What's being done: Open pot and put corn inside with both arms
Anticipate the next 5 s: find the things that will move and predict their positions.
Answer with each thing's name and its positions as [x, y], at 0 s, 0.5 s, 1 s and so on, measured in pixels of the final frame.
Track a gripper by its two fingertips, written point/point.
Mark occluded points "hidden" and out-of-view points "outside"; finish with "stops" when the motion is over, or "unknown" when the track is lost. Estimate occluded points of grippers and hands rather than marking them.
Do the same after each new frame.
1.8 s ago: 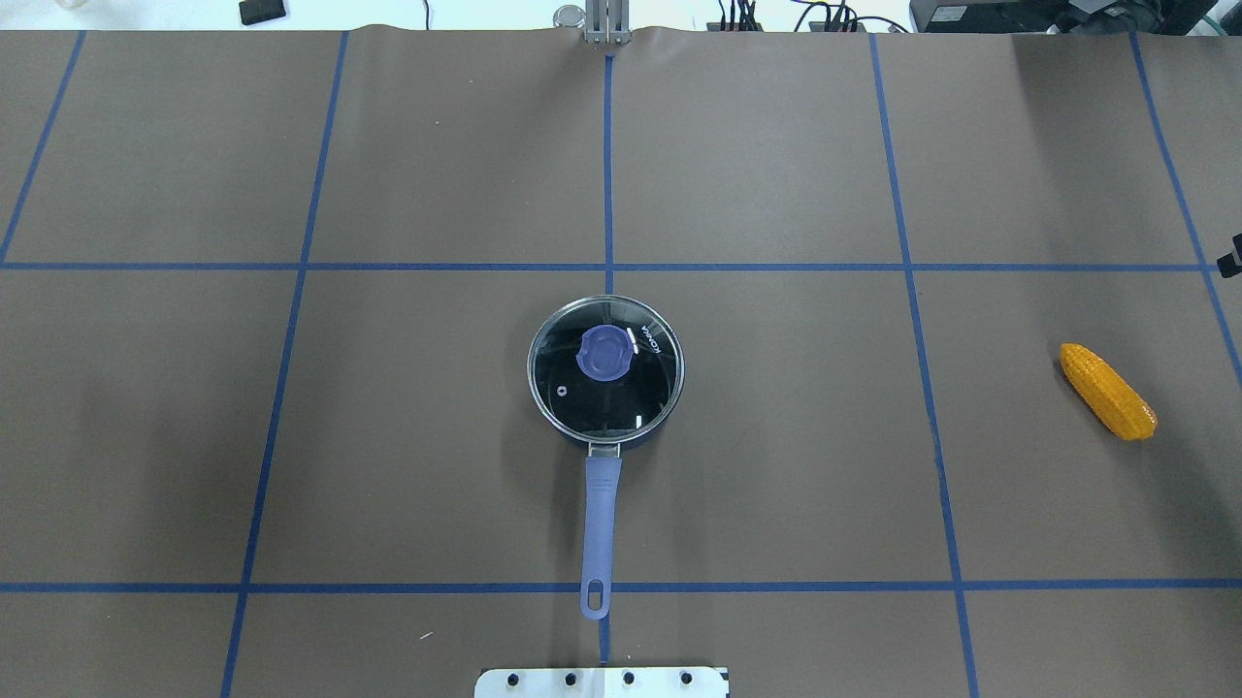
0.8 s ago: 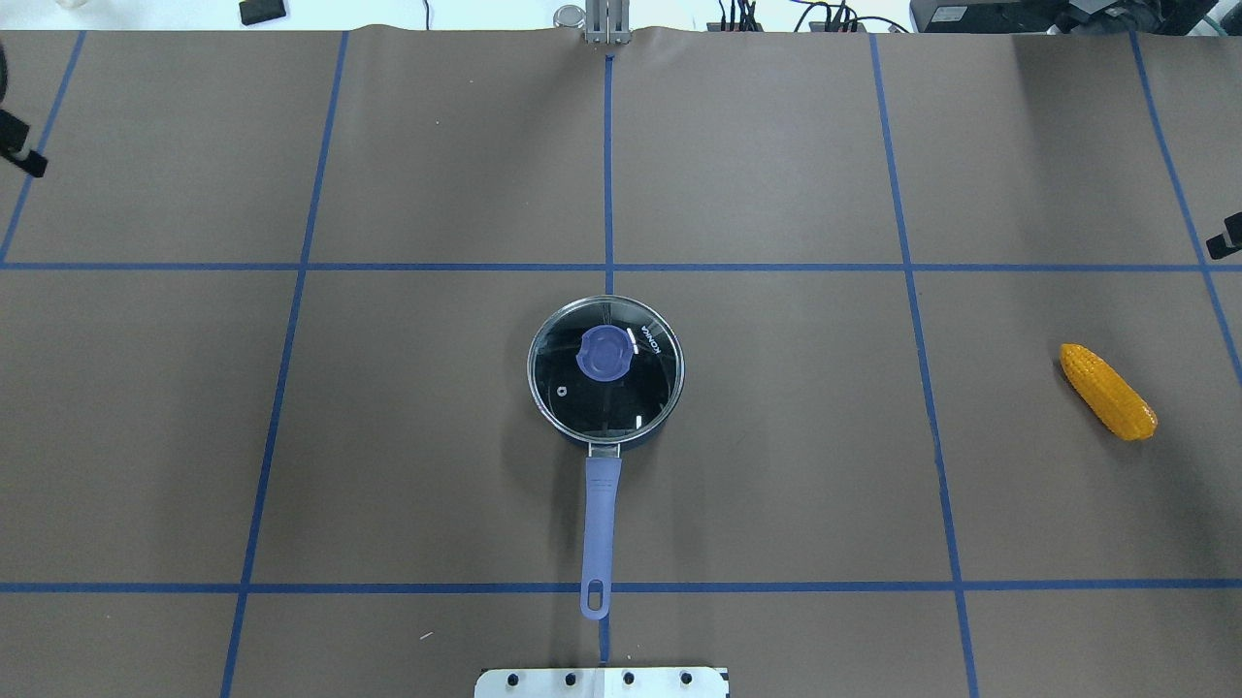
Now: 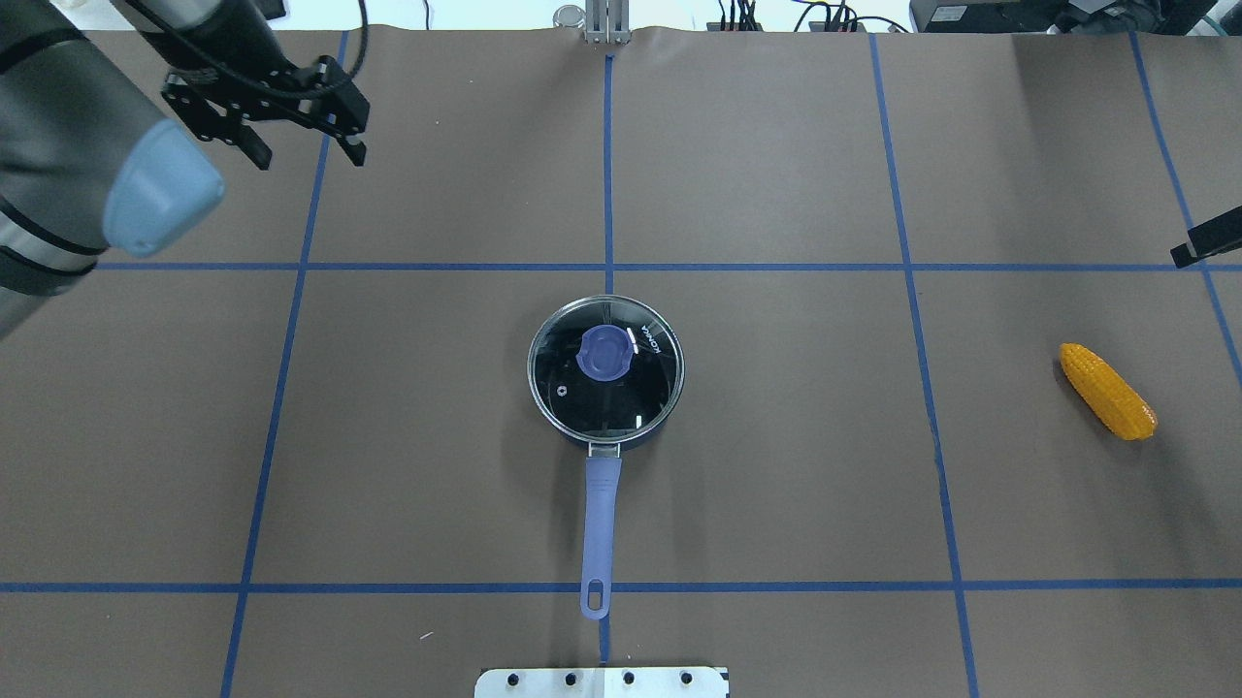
yellow corn cob: [1108, 392] [1108, 392] [1108, 392] [1108, 392] [1108, 392] [1108, 392] [1107, 391] [1103, 387] [1091, 373] [1074, 352] [1065, 341]
robot's left gripper: [292, 168]/[378, 167] [442, 237]/[528, 248] [504, 270]/[590, 286] [508, 279]/[593, 296] [507, 285]/[592, 302] [506, 289]/[590, 306] [504, 290]/[588, 307] [503, 290]/[587, 308] [511, 292]/[595, 310] [546, 323]/[629, 345] [577, 321]/[655, 343]
robot's right gripper: [1178, 262]/outside [1153, 322]/[1218, 306] [1115, 374]/[1173, 348] [1104, 393]/[1156, 365] [1094, 408]/[1143, 380] [1096, 417]/[1135, 391] [1102, 419]/[1130, 399] [1101, 414]/[1122, 399] [1090, 400]/[1110, 384] [1072, 377]/[1091, 361] [1058, 366]/[1078, 350]

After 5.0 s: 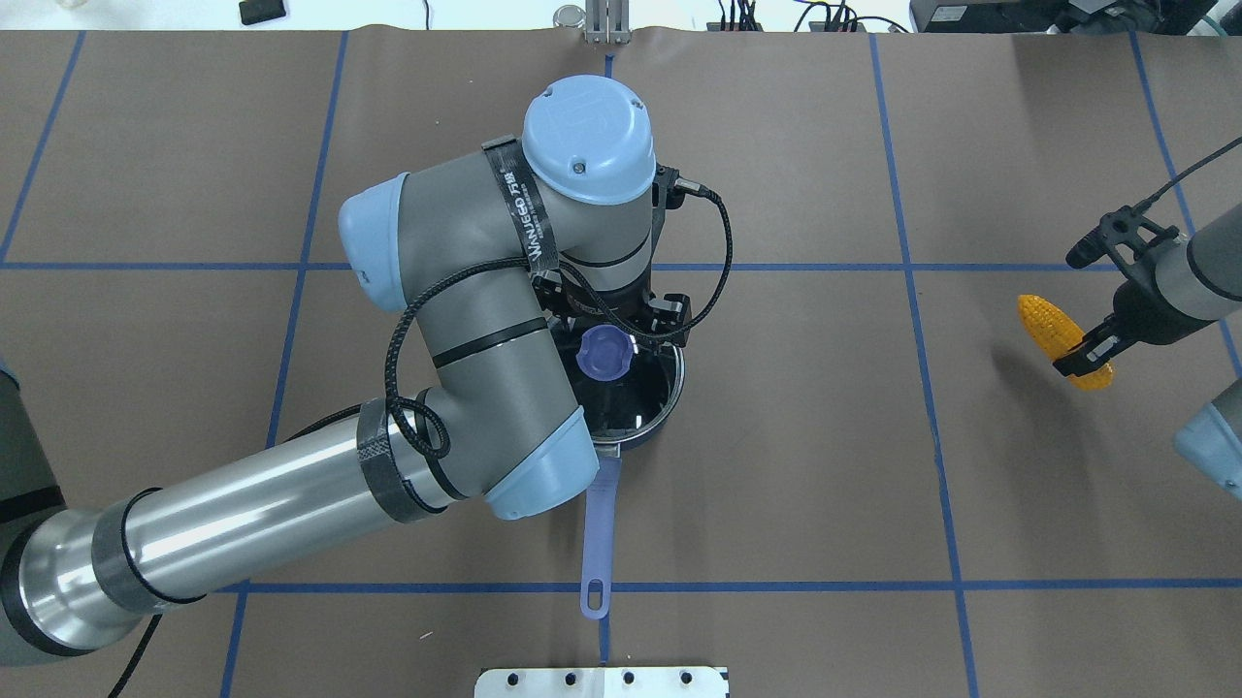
glass lid with blue knob: [605, 366] [605, 366] [605, 366] [605, 366] [605, 366] [607, 367] [610, 369] [611, 360] [587, 331] [516, 300] [437, 278]
yellow corn cob: [1065, 341] [1051, 331] [1050, 330] [1050, 330] [1050, 330] [1050, 330] [1050, 330] [1040, 323] [985, 311] [855, 320] [744, 335]
robot's left gripper: [577, 321]/[655, 343] [574, 323]/[651, 344] [562, 332]/[638, 352] [569, 346]/[636, 363] [575, 354]/[636, 367] [581, 362]/[636, 374] [586, 366]/[636, 376] [585, 351]/[636, 362] [568, 319]/[620, 330] [499, 282]/[550, 293] [411, 257]/[458, 272]
robot's right gripper: [1059, 367]/[1079, 350] [1046, 356]/[1066, 340] [1046, 354]/[1066, 338] [1047, 354]/[1067, 338] [1046, 355]/[1066, 338] [1047, 355]/[1067, 339] [1049, 356]/[1068, 339] [1043, 352]/[1063, 335] [998, 328]/[1017, 311] [873, 324]/[894, 306] [717, 370]/[743, 353]

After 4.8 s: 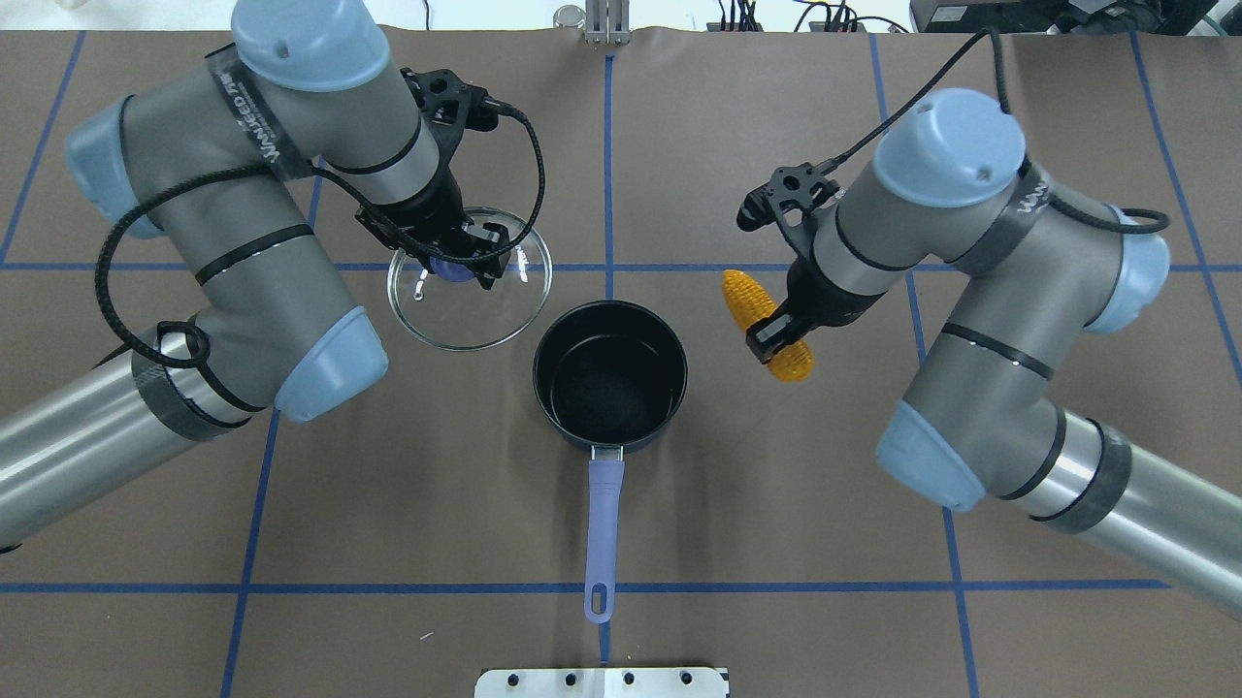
glass lid with blue knob: [468, 279] [373, 275] [278, 270] [215, 292] [179, 327] [173, 349] [180, 348] [188, 347] [204, 351] stops
yellow corn cob: [767, 326] [698, 356] [630, 385] stops
robot's left gripper: [439, 264]/[488, 278] [332, 245]/[377, 263] [243, 245]/[284, 265] [182, 275]/[221, 296] [143, 315]/[179, 335] [145, 336]/[180, 354] [154, 334]/[189, 351] [157, 331]/[193, 350] [155, 323]/[200, 348] [134, 294]/[187, 320] [18, 230]/[76, 252]
robot's right gripper: [762, 356]/[787, 339] [650, 385]/[677, 368] [607, 397]/[639, 376] [585, 393]/[653, 351] [605, 327]/[672, 288] [617, 316]/[684, 277] [622, 317]/[688, 278] [630, 319]/[694, 279] [633, 315]/[697, 274] [683, 285]/[747, 249] [800, 250]/[866, 223]

